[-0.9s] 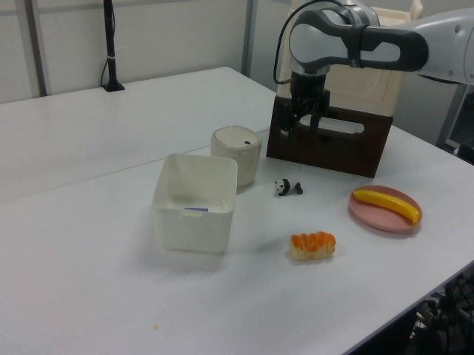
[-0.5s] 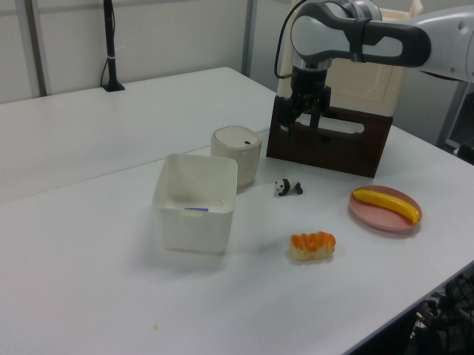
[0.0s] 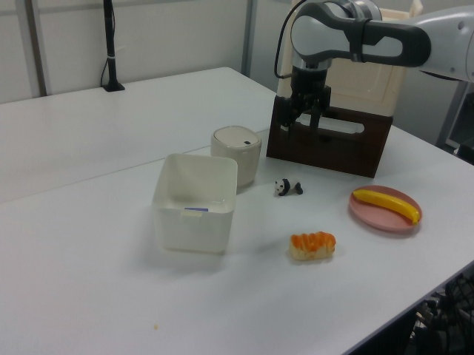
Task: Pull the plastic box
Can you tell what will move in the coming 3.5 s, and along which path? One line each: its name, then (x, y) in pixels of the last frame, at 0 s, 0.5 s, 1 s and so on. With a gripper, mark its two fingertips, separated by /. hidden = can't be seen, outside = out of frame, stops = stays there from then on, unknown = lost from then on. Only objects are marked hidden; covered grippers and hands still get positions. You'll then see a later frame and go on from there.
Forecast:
white plastic box: (196, 203) (196, 203) (196, 203) (196, 203) (196, 203) (205, 202) (215, 202) (218, 202)
gripper: (313, 129)/(287, 139) (311, 130)/(286, 140) (290, 136)/(271, 149) (242, 151)/(231, 168) (225, 169)/(219, 187) (243, 180)/(244, 198) (263, 172)/(270, 189) (274, 153)/(274, 171)

